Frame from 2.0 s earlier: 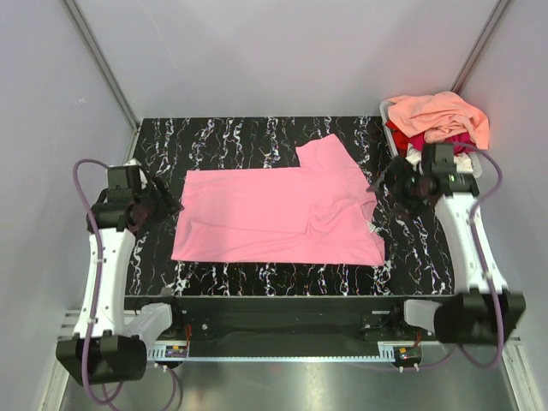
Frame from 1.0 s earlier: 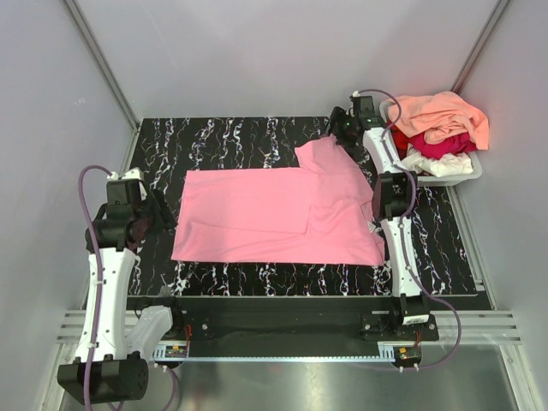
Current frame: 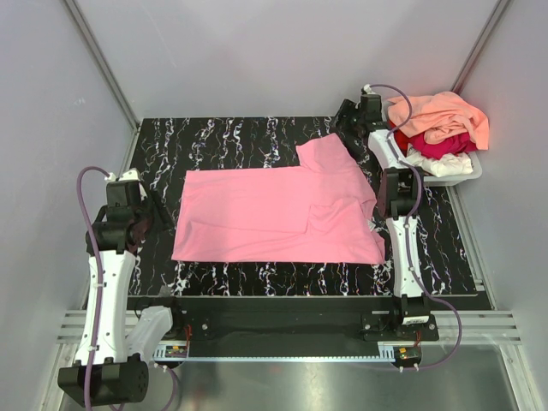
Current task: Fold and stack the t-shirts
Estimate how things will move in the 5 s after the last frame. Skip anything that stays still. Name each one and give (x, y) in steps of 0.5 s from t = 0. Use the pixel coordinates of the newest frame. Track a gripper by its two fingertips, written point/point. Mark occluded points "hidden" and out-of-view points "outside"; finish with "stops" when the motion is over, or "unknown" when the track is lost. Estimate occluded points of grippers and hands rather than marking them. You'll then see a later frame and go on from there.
pink t-shirt: (286, 212) (286, 212) (286, 212) (285, 212) (282, 213) (280, 216) (280, 216) (280, 216) (280, 215) (280, 216) (279, 220)
robot's left gripper: (151, 228)/(170, 219) (151, 228)/(170, 219) (155, 226)/(175, 219) (160, 218)/(180, 210) (178, 179)/(188, 174) (183, 173)/(191, 168) (180, 173)/(190, 168) (189, 172)/(191, 171) (190, 167)/(190, 167) (189, 165)/(189, 165) (188, 176)/(188, 176)
robot's right gripper: (330, 124)/(345, 131) (329, 129)/(342, 136) (326, 136)/(330, 139) (325, 145)/(325, 145) (314, 141)/(314, 141) (318, 165)/(318, 165) (318, 165)/(318, 165) (320, 167)/(320, 167) (333, 160)/(333, 160) (344, 163)/(344, 163) (357, 175)/(357, 175)

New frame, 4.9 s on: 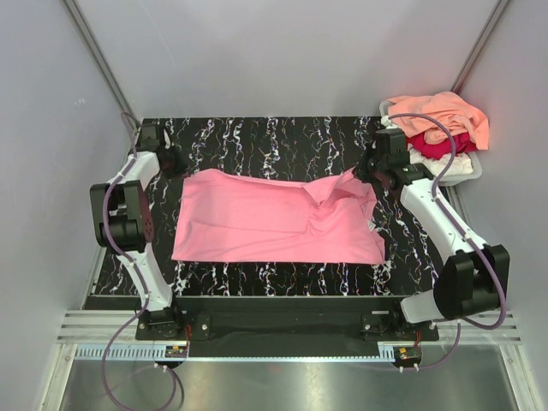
robot's left gripper: (188, 174)/(188, 174) (185, 177)/(185, 177) (184, 182)/(184, 182) (178, 194)/(179, 193) (163, 202)/(176, 194) (206, 203)/(216, 200) (215, 224)/(224, 221) (267, 270)/(276, 265) (260, 259)/(271, 255) (237, 262)/(248, 259) (234, 280)/(243, 278)
robot's right gripper: (355, 172)/(355, 172) (361, 185)/(361, 185) (366, 193)/(366, 193) (368, 216)/(370, 217) (358, 219)/(379, 232) (340, 230)/(360, 242) (322, 180)/(340, 190) (284, 132)/(296, 147) (289, 125)/(298, 140) (313, 114)/(326, 129) (329, 265)/(343, 272)

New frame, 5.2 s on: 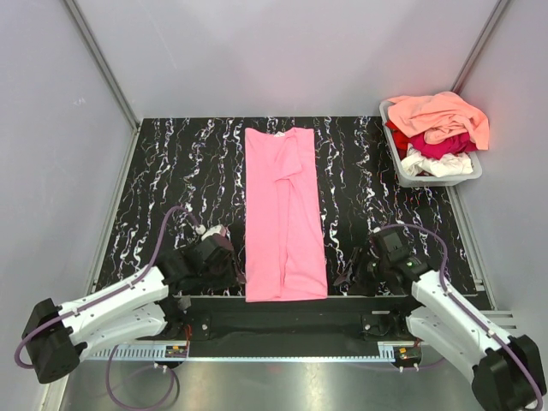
pink t-shirt: (284, 218) (284, 218) (284, 218) (284, 218) (284, 218) (286, 216) (285, 200) (284, 186) stops
robot's left gripper: (235, 282)/(245, 279) (238, 283)/(247, 281) (237, 290)/(245, 287) (242, 297)/(252, 294) (247, 297)/(250, 296) (258, 288)/(258, 288) (265, 248)/(265, 248) (255, 209)/(255, 209) (252, 195)/(252, 195) (251, 187)/(252, 186) (239, 154)/(253, 148)
robot's right gripper: (335, 283)/(347, 291) (324, 285)/(334, 292) (324, 292)/(324, 293) (324, 291)/(324, 291) (325, 292)/(325, 292) (330, 293)/(330, 293) (318, 250)/(318, 250) (322, 199)/(322, 199) (319, 186)/(319, 186) (316, 180)/(316, 180) (313, 156)/(334, 164)

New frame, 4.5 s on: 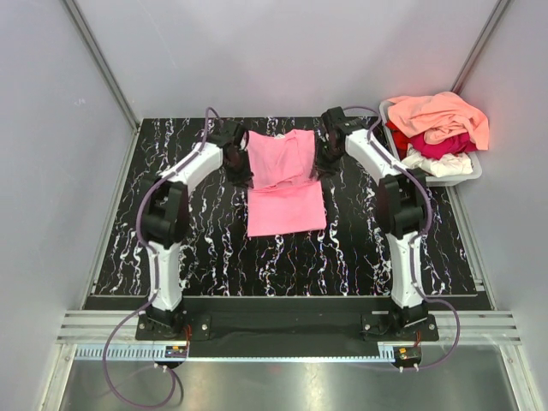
pink t-shirt: (284, 184) (284, 184) (284, 184) (284, 184) (284, 184) (284, 184) (284, 184) (284, 184) (285, 190) (285, 201) (287, 208)
robot's left gripper: (248, 186)/(252, 186) (238, 158)/(252, 152) (249, 205)/(262, 200) (248, 210)/(260, 206) (241, 211)/(253, 207) (236, 237)/(248, 233) (238, 236)/(250, 231) (242, 238)/(255, 232) (255, 233)/(255, 233) (258, 243)/(258, 243) (247, 254)/(247, 253)
robot's right gripper: (312, 177)/(318, 179) (315, 162)/(336, 169) (310, 181)/(311, 181) (301, 180)/(303, 183) (306, 160)/(315, 169) (326, 235)/(334, 242) (320, 223)/(324, 227) (322, 226)/(322, 226) (321, 227)/(321, 227) (331, 233)/(331, 233) (339, 248)/(339, 248)

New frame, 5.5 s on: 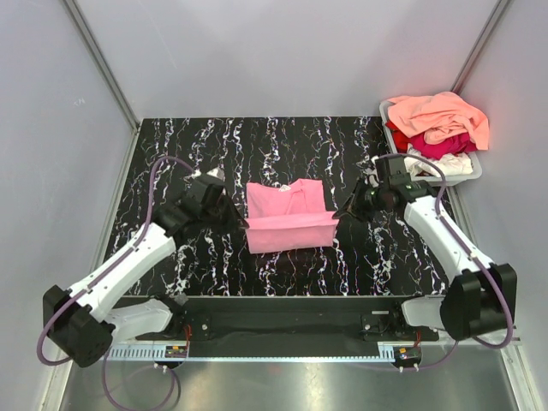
pink t-shirt: (289, 217) (288, 213) (288, 205) (288, 192) (287, 184) (287, 182) (288, 181) (265, 173) (221, 162) (198, 159) (198, 159)
robot's left gripper: (246, 225)/(246, 225) (246, 204)/(246, 204) (247, 187)/(248, 187) (246, 179)/(247, 179) (238, 161)/(248, 154) (232, 179)/(245, 170) (245, 187)/(254, 181) (248, 175)/(248, 175) (176, 152)/(176, 152) (152, 162)/(172, 154) (197, 163)/(214, 155)
robot's right gripper: (335, 217)/(335, 217) (330, 193)/(330, 193) (328, 175)/(328, 175) (320, 165)/(320, 165) (304, 138)/(318, 153) (312, 152)/(327, 167) (312, 205)/(329, 216) (318, 244)/(335, 252) (319, 258)/(335, 266) (318, 256)/(332, 263) (318, 257)/(332, 262)

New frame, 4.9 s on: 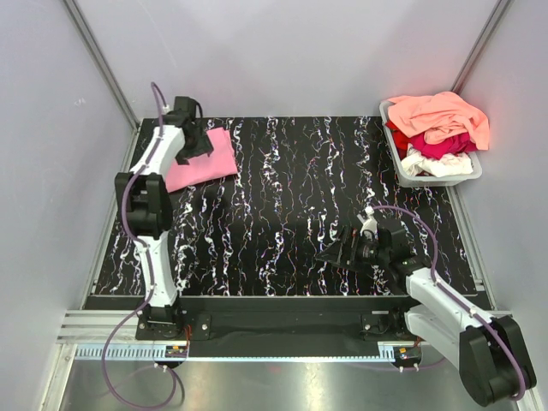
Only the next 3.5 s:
pink t-shirt: (198, 159) (191, 157) (174, 152) (164, 148) stops
robot's left gripper: (188, 163)/(206, 155) (199, 171)/(215, 164) (170, 164)/(185, 162) (159, 160)/(178, 157) (159, 157)/(181, 152) (177, 142)/(206, 137) (174, 209)/(206, 208) (178, 216)/(209, 216)

